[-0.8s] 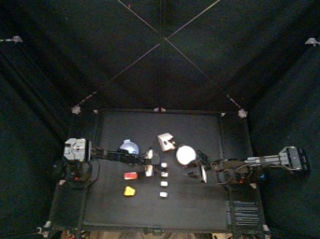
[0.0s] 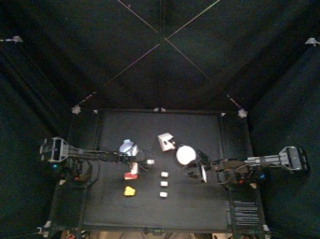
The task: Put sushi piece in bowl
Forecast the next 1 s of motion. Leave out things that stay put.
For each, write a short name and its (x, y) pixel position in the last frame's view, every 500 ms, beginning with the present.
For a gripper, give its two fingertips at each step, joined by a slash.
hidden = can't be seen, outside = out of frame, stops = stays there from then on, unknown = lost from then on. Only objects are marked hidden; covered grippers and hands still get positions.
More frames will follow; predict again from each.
white sushi piece: (150, 162) (131, 153) (129, 149)
robot's left gripper: (149, 159)/(149, 167) (131, 150)/(132, 157) (127, 147)/(129, 155)

